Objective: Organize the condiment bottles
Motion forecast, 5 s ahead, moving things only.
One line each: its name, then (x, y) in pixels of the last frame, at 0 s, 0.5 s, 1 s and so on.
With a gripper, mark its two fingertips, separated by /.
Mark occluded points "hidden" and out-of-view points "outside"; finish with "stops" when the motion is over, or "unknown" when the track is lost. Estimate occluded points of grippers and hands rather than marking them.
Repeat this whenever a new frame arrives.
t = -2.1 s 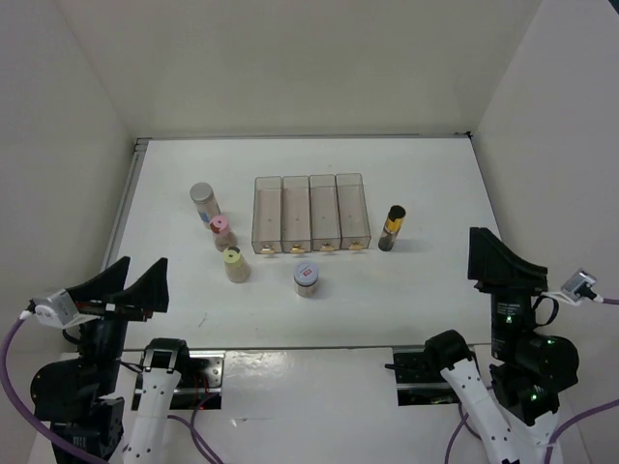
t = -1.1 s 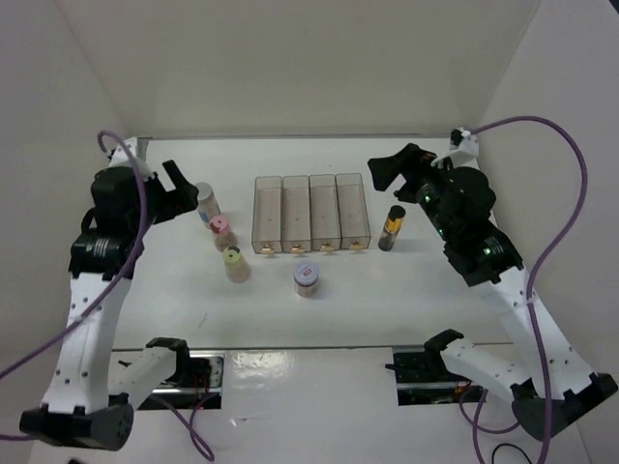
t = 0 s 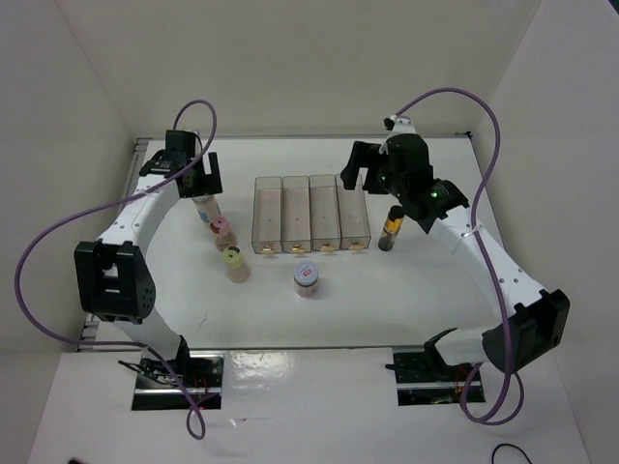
tall silver-capped bottle with blue label: (206, 206) (206, 206) (206, 203) (207, 197) (207, 190) (224, 184) (246, 188) (263, 190) (265, 192) stops
robot's left gripper: (183, 195)/(216, 190) (183, 196)/(215, 192) (187, 199)/(215, 196) (193, 199)/(215, 196) (192, 186)/(215, 183) (218, 143)/(243, 144) (250, 170)/(273, 175) (250, 182)/(272, 185) (252, 183)/(274, 185) (255, 186)/(276, 188) (249, 178)/(280, 182)
robot's right gripper: (342, 174)/(375, 176) (340, 179)/(373, 181) (340, 180)/(372, 182) (341, 180)/(374, 182) (342, 180)/(375, 182) (345, 180)/(379, 183) (347, 180)/(381, 184) (346, 182)/(379, 185) (344, 185)/(376, 188) (342, 188)/(374, 191) (338, 188)/(369, 190)

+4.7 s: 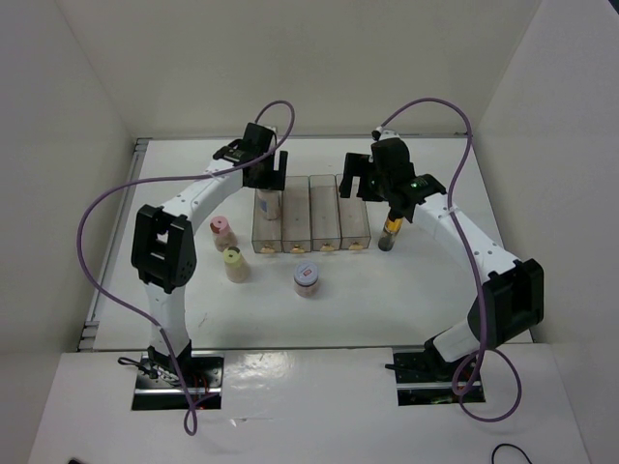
pink-capped spice bottle: (223, 233) (223, 233) (223, 233) (223, 233) (223, 233) (223, 233) (219, 216) (218, 191) (279, 173) (294, 181) (299, 193)
robot's left gripper: (251, 184)/(280, 187) (233, 158)/(268, 159) (186, 216)/(220, 208) (191, 221)/(222, 212) (201, 225)/(231, 218) (202, 226)/(228, 222) (210, 228)/(228, 226) (199, 181)/(219, 179) (261, 158)/(281, 161) (292, 169)/(310, 173) (289, 183)/(306, 188)
robot's right gripper: (342, 188)/(374, 191) (323, 194)/(356, 193) (261, 241)/(293, 228) (248, 251)/(281, 238) (280, 245)/(314, 236) (303, 232)/(337, 228) (309, 229)/(343, 226) (333, 209)/(367, 213) (372, 189)/(404, 200) (381, 187)/(412, 199) (382, 187)/(414, 198)

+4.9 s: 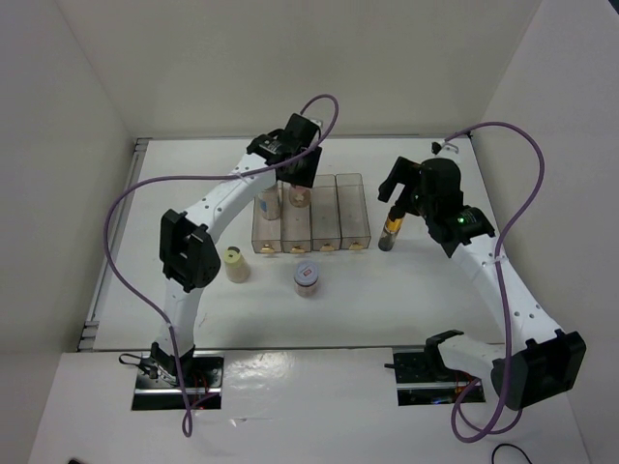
pink-capped spice bottle: (299, 191) (298, 197) (297, 203) stops
yellow-capped spice bottle: (236, 265) (236, 265) (236, 265) (236, 265) (236, 265) (236, 265) (236, 265) (235, 265) (234, 265) (241, 241) (253, 214)
robot's left gripper: (291, 179)/(308, 183) (287, 186)/(304, 189) (286, 191)/(309, 196) (305, 146)/(338, 155) (232, 168)/(245, 171) (224, 244)/(259, 251) (218, 244)/(252, 244) (220, 251)/(248, 250) (221, 255)/(241, 255) (221, 255)/(240, 255) (240, 203)/(260, 205)
robot's right gripper: (382, 187)/(414, 198) (380, 189)/(411, 200) (378, 189)/(410, 200) (380, 187)/(411, 198) (380, 184)/(410, 195) (369, 191)/(400, 199) (365, 194)/(396, 203) stops

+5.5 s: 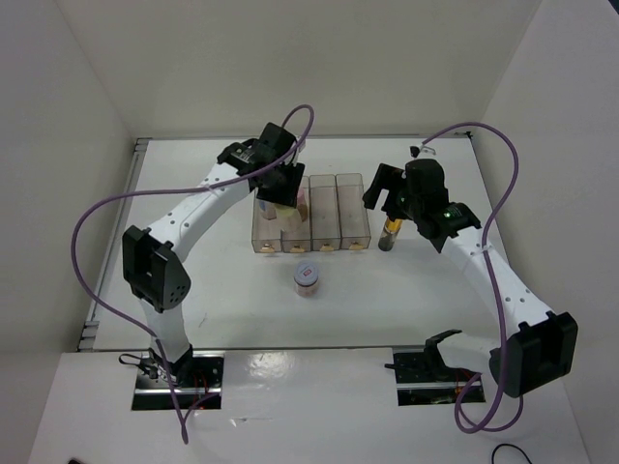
robot's left gripper: (278, 201)/(295, 206) (285, 204)/(302, 208) (285, 207)/(302, 211) (284, 209)/(308, 216) (284, 192)/(315, 201) (227, 172)/(263, 174) (211, 199)/(246, 197) (209, 204)/(243, 202) (209, 207)/(243, 205) stops
robot's right gripper: (365, 196)/(396, 205) (364, 197)/(395, 205) (359, 199)/(389, 206) (351, 203)/(382, 208) (325, 223)/(355, 221) (295, 261)/(325, 252) (293, 274)/(323, 263) (290, 277)/(320, 265) (293, 277)/(317, 268) (293, 277)/(316, 268) (298, 275)/(321, 267)

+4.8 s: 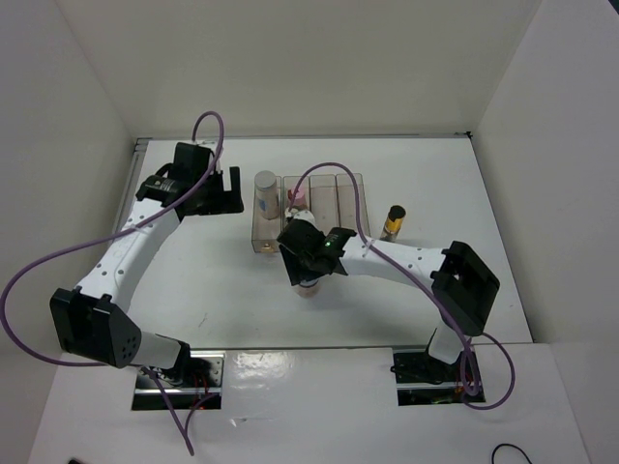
short jar with white lid: (307, 278) (305, 254) (334, 202) (334, 205) (327, 204) (324, 208) (324, 214) stops
robot's left gripper: (208, 209)/(242, 207) (206, 210)/(240, 207) (203, 209)/(236, 206) (200, 208)/(234, 205) (200, 213)/(233, 210) (199, 214)/(232, 211) (199, 215)/(232, 212) (199, 215)/(232, 213) (201, 215)/(234, 213) (201, 221)/(234, 219) (202, 222)/(235, 220)
robot's right gripper: (295, 277)/(318, 269) (295, 250)/(319, 243) (328, 191)/(353, 189) (324, 195)/(348, 193) (316, 197)/(339, 195) (314, 203)/(337, 201) (314, 207)/(336, 205) (313, 208)/(336, 206) (310, 186)/(342, 185) (378, 168)/(414, 177) (380, 208)/(414, 217)

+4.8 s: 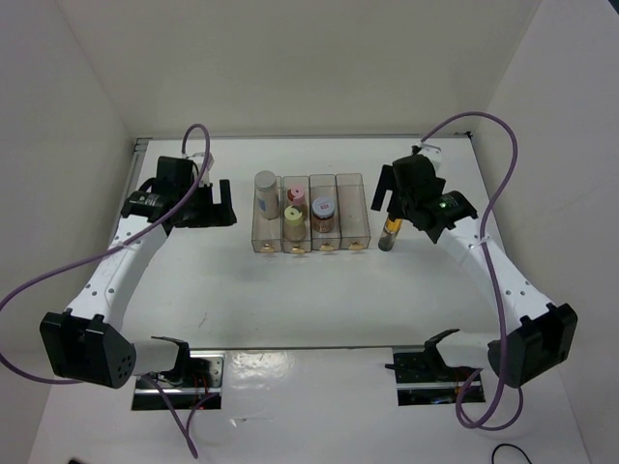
slim black-capped bottle with gold band: (391, 228) (391, 228) (390, 228) (390, 208) (377, 191) (361, 199) (356, 203) stops
robot's right gripper: (380, 200)/(416, 209) (381, 212)/(414, 221) (382, 219)/(402, 224) (387, 216)/(402, 220) (372, 182)/(389, 185) (355, 192)/(371, 193) (349, 196)/(365, 197) (348, 196)/(363, 197) (341, 197)/(371, 198) (337, 178)/(371, 181) (367, 184)/(401, 190)

